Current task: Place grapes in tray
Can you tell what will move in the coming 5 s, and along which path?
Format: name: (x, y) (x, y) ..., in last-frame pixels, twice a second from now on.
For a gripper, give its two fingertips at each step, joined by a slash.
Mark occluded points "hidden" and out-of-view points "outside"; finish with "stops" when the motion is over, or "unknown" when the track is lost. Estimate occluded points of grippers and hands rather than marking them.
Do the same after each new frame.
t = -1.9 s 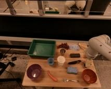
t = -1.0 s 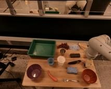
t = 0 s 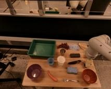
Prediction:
robot's right gripper: (87, 65)/(83, 53) (86, 64)/(83, 52) (79, 57)/(78, 46) (73, 54)/(72, 44) (70, 51)/(67, 41) (70, 50)/(67, 41) (68, 51)/(66, 41) (67, 49)/(64, 40) (68, 49)/(65, 40) stops

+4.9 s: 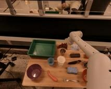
bunch of dark red grapes: (63, 46) (63, 46) (63, 46) (63, 46) (62, 45) (62, 45) (62, 45) (62, 45) (63, 43) (63, 40) (61, 39)
robot's right gripper: (67, 48)/(65, 40) (67, 48)/(65, 40) (67, 48)/(64, 40) (66, 48)/(64, 41) (66, 47)/(65, 43) (65, 45)/(65, 44) (65, 45)/(65, 44) (65, 44)/(65, 44) (65, 40)/(65, 40) (64, 37)/(64, 37) (62, 35)/(62, 35)

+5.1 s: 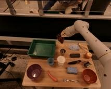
bunch of dark red grapes: (61, 38) (55, 37) (48, 37) (42, 39) (39, 41) (37, 42) (37, 43) (38, 43) stops
robot's right gripper: (61, 35)/(61, 35) (56, 33)/(56, 33) (48, 33)/(48, 33) (43, 35)/(43, 34) (39, 37)/(39, 36) (37, 38)/(37, 37) (37, 38)/(37, 38) (38, 38)/(38, 37) stops

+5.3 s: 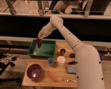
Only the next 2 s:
bunch of dark red grapes: (39, 42) (39, 42) (39, 42) (41, 45) (44, 51)
robot's right gripper: (39, 38)/(38, 37) (39, 38)/(38, 37) (40, 40)/(37, 35) (42, 42)/(35, 32) (42, 42)/(35, 32)

